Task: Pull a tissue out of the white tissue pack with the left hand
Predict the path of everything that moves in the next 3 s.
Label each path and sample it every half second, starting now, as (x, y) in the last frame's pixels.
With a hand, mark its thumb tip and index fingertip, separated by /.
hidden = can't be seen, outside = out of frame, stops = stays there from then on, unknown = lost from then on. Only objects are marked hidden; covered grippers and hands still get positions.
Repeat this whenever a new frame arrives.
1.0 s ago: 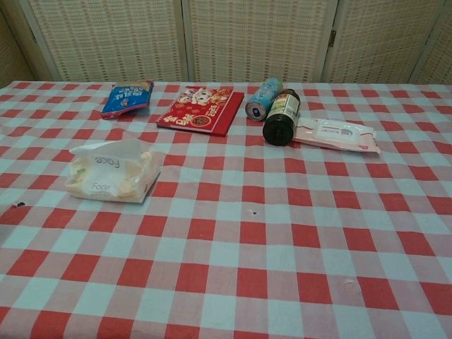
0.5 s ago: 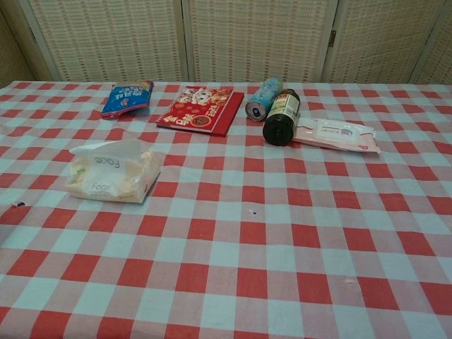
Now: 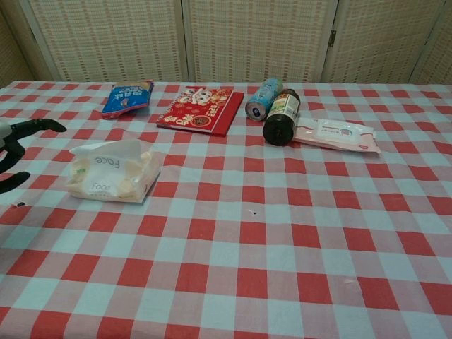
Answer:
white tissue sheet: (107, 151) (107, 153) (107, 149) (85, 117) (33, 105) (9, 152) (16, 188)
left robot hand: (28, 174)/(65, 130) (79, 162)/(99, 135) (87, 141)/(94, 131) (61, 92)/(69, 79) (22, 54)/(32, 37) outside outside

